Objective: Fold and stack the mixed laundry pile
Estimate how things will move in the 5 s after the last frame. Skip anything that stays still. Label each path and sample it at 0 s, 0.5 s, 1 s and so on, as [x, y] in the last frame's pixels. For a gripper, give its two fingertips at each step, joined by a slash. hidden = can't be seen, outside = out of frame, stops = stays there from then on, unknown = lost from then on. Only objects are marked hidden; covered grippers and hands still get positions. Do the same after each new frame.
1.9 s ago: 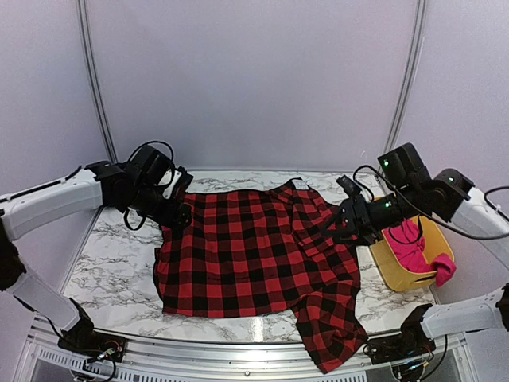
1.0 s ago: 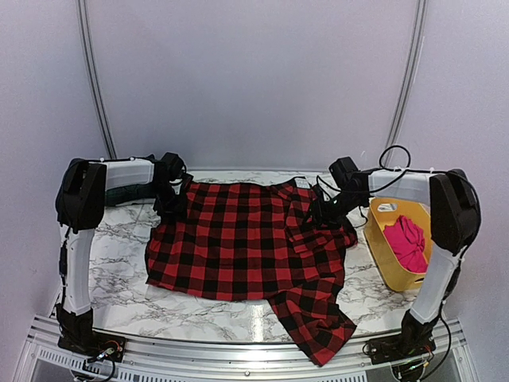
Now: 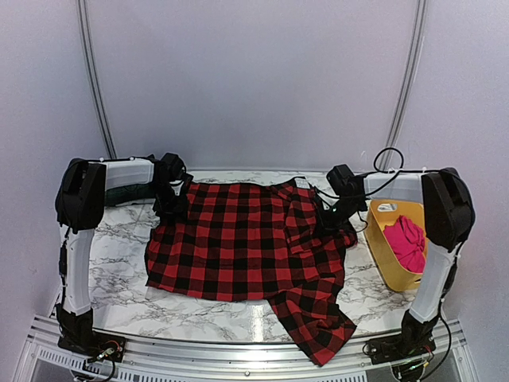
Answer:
red and black plaid shirt: [258, 251] [258, 251] [258, 249] [258, 250] [258, 250] [258, 250] [258, 250] [258, 250] [264, 237] [264, 235] [263, 233]
robot's left gripper: [172, 219]/[186, 220] [171, 218]/[187, 219] [150, 176]/[177, 173] [140, 234]/[164, 223] [139, 267]/[163, 253] [139, 278]/[160, 264] [149, 291]/[162, 282] [155, 284]/[155, 284] [160, 238]/[160, 238] [166, 223]/[166, 223] [154, 231]/[171, 219]
robot's right gripper: [314, 235]/[314, 235] [307, 195]/[307, 195] [318, 141]/[328, 147] [328, 236]/[340, 241] [330, 305]/[343, 310] [327, 303]/[327, 304] [327, 290]/[327, 290] [330, 280]/[330, 280] [335, 240]/[335, 240] [326, 217]/[326, 217] [319, 214]/[330, 221]

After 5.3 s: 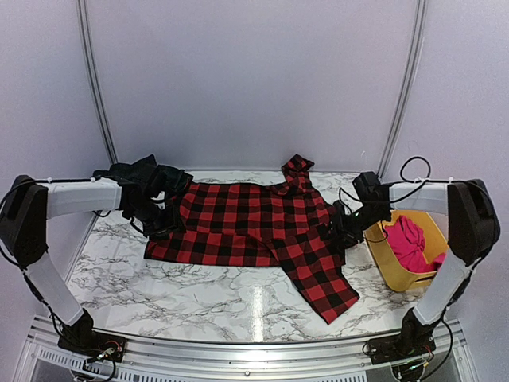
red and black plaid shirt: [263, 232] [259, 238] [258, 240] [258, 239] [256, 238] [251, 232] stops
robot's left gripper: [169, 236]/[184, 230] [159, 262]/[170, 259] [171, 236]/[194, 233] [169, 239]/[193, 237] [167, 239]/[191, 236] [168, 222]/[197, 220] [171, 204]/[200, 202] [212, 211]/[235, 208] [263, 199]/[281, 200] [261, 215]/[281, 221] [262, 215]/[267, 217]
robot's right gripper: [321, 238]/[330, 243] [315, 261]/[326, 265] [329, 268]/[343, 271] [341, 310]/[359, 313] [334, 291]/[334, 291] [300, 182]/[300, 182] [283, 165]/[283, 165] [270, 190]/[278, 196] [288, 172]/[298, 179] [293, 201]/[303, 208] [297, 217]/[307, 223]

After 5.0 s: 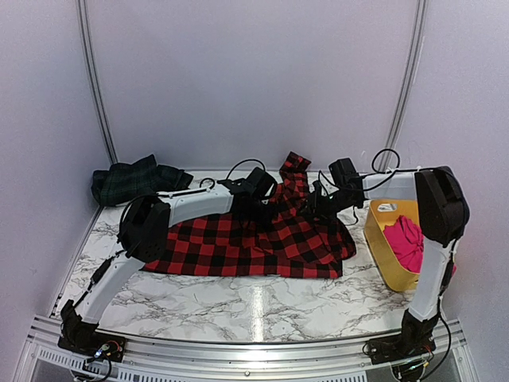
robot's left gripper: [262, 216]/[269, 218] [263, 194]/[263, 194] [216, 213]/[216, 213] [185, 229]/[185, 229] [156, 196]/[170, 225] [174, 189]/[199, 203] [159, 230]/[185, 218] [185, 246]/[204, 223] [165, 242]/[181, 218] [171, 213]/[185, 206] [190, 239]/[200, 238]
robot's right gripper: [296, 214]/[306, 220] [300, 228]/[307, 232] [310, 216]/[315, 219] [314, 231]/[319, 233] [314, 230]/[319, 233] [284, 229]/[289, 230] [284, 251]/[287, 252] [284, 252]/[287, 252] [289, 252]/[291, 252] [293, 252]/[296, 252] [296, 251]/[299, 252]

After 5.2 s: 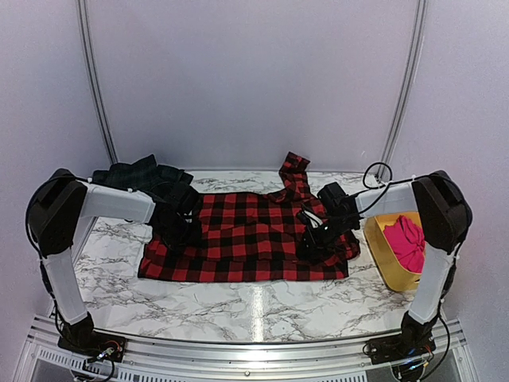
red and black plaid shirt: [253, 235] [249, 265] [247, 265] [247, 265] [247, 265] [247, 265] [249, 259] [249, 259] [249, 257] stops
robot's left gripper: [191, 245]/[200, 244] [185, 278]/[200, 277] [169, 215]/[197, 210] [156, 201]/[183, 195] [151, 205]/[179, 203] [142, 213]/[163, 214] [149, 208]/[166, 210] [166, 214]/[174, 216] [171, 212]/[171, 212] [168, 212]/[168, 212] [161, 204]/[161, 204]
robot's right gripper: [298, 255]/[301, 255] [312, 291]/[316, 291] [311, 189]/[320, 192] [304, 187]/[314, 189] [299, 198]/[307, 197] [301, 185]/[301, 185] [300, 131]/[300, 131] [297, 130]/[297, 130] [284, 131]/[284, 131] [278, 109]/[278, 109] [287, 126]/[287, 126]

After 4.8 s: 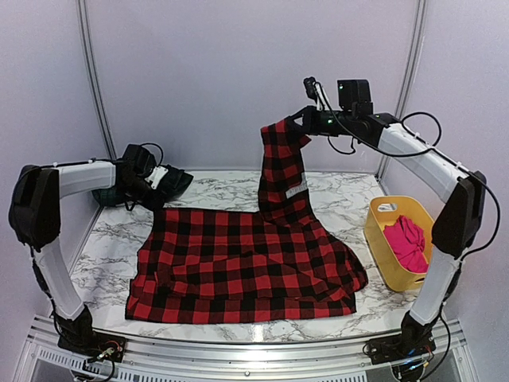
red and black plaid shirt: [248, 253] [248, 254] [246, 273] [244, 280] stops
robot's left gripper: [162, 205]/[162, 205] [156, 216]/[156, 216] [137, 225]/[146, 237] [123, 197]/[149, 214] [124, 184]/[151, 192] [140, 185]/[165, 197] [178, 206]/[197, 228] [267, 266]/[266, 289] [282, 300]/[274, 326] [277, 302]/[273, 316] [273, 298]/[273, 298]
robot's right gripper: [287, 121]/[287, 121] [294, 130]/[294, 130] [286, 197]/[286, 197] [275, 233]/[275, 233] [267, 263]/[267, 263] [275, 288]/[290, 279] [280, 284]/[294, 286] [303, 261]/[312, 265] [319, 251]/[327, 256] [320, 257]/[327, 260] [320, 262]/[326, 266]

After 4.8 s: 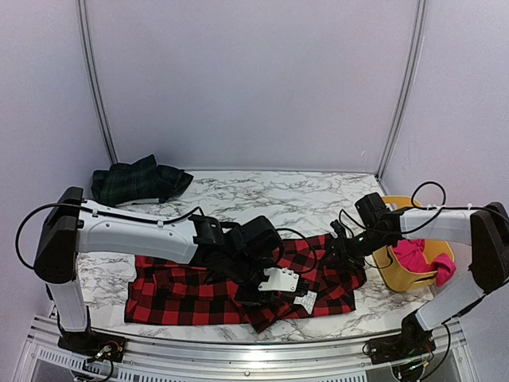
robot's left gripper: [276, 297]/[274, 303] [256, 252]/[256, 252] [216, 226]/[216, 226] [166, 259]/[166, 259] [144, 264]/[169, 261] [169, 243]/[201, 246] [158, 261]/[185, 264] [157, 262]/[177, 262] [162, 258]/[162, 258] [152, 247]/[171, 247] [192, 253]/[211, 257]
robot's right gripper: [320, 262]/[327, 266] [317, 256]/[323, 259] [316, 262]/[322, 264] [317, 265]/[323, 266] [315, 239]/[322, 241] [307, 229]/[314, 231] [294, 259]/[301, 259] [298, 249]/[305, 250] [309, 240]/[316, 241] [310, 243]/[318, 244] [290, 246]/[298, 248]

